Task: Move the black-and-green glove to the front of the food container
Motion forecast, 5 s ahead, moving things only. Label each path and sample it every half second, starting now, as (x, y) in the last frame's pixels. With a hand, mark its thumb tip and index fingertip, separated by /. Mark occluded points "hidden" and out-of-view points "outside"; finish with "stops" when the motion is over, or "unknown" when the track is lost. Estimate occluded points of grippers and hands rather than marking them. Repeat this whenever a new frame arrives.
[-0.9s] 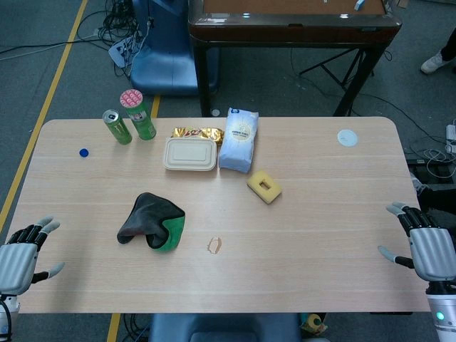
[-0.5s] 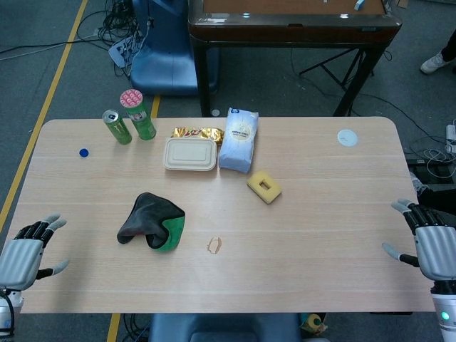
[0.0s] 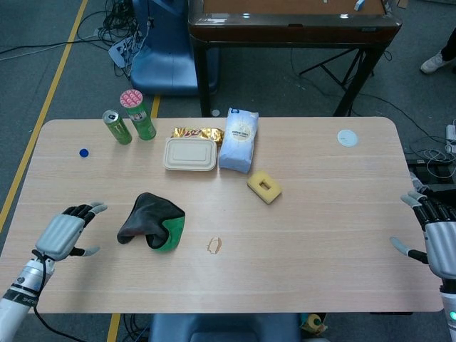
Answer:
black-and-green cloth glove: (153, 222) (153, 222) (154, 222) (155, 225) (156, 232) (178, 232) (213, 251) (215, 246) (205, 239) (214, 249) (222, 255)
left robot hand: (99, 248)/(107, 207) (140, 238)/(154, 197) (156, 239)/(163, 199) (164, 240)/(166, 206) (162, 238)/(162, 220) (185, 235)/(185, 220) (220, 255)/(223, 241) (221, 250)/(225, 236) (207, 241)/(213, 229) (219, 255)/(224, 242) (226, 260)/(232, 246)
right robot hand: (390, 238)/(401, 197) (396, 241)/(408, 200) (400, 244)/(412, 203) (402, 246)/(415, 205) (402, 247)/(415, 207) (400, 246)/(413, 205) (402, 244)/(414, 203) stops

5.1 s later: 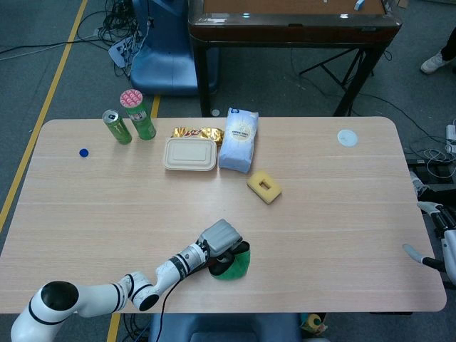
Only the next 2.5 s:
black-and-green cloth glove: (224, 256) (207, 234) (182, 201) (180, 197) stops
left robot hand: (227, 260)/(234, 247) (210, 236)/(217, 223) (183, 203)/(185, 187) (175, 197)/(184, 159) (150, 201)/(152, 157) (93, 219)/(84, 180)
right robot hand: (403, 245)/(417, 204) (402, 244)/(415, 203) (399, 244)/(413, 203) (397, 243)/(409, 202) (393, 239)/(403, 199) (377, 239)/(381, 198)

